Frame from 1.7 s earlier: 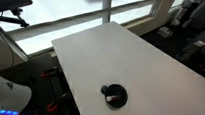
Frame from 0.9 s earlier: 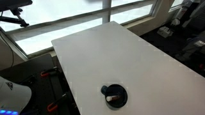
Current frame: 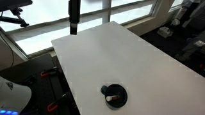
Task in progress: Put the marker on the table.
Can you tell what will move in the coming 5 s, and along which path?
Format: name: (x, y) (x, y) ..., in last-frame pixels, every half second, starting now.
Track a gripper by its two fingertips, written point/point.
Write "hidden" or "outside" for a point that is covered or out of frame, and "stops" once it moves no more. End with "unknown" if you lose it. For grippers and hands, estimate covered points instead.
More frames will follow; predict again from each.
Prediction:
gripper: (74, 34)/(73, 28) (77, 62)/(78, 53) (83, 68)/(85, 59) (86, 71)/(88, 62) (103, 85)/(102, 73) (110, 92)/(107, 77) (111, 100)/(106, 83) (109, 105)/(104, 87) (110, 104)/(105, 87) (112, 104)/(107, 86) (113, 103)/(108, 86)

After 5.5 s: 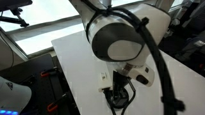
marker with red cap: (113, 98) (113, 98) hidden hidden hidden hidden hidden hidden hidden hidden (122, 75)
dark teal mug: (115, 96) (115, 96) (115, 96) (115, 96) (115, 96) (115, 96) (115, 96) (115, 97) (116, 96) (118, 94) (120, 92)
gripper: (113, 102)/(109, 87) (116, 103)/(110, 85) (115, 101)/(111, 88) (115, 101)/(111, 88) (114, 101)/(112, 90) (114, 101)/(112, 90) (113, 102)/(111, 92) (110, 102)/(110, 98) (110, 101)/(110, 97) (114, 92)/(113, 89) (118, 78)/(117, 75)

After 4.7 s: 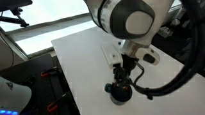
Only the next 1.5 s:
marker with red cap: (120, 85) (122, 69) (113, 58) (108, 65)
gripper: (116, 88)/(115, 84) (119, 72)/(117, 70) (110, 60)/(108, 59) (106, 67)/(104, 66)

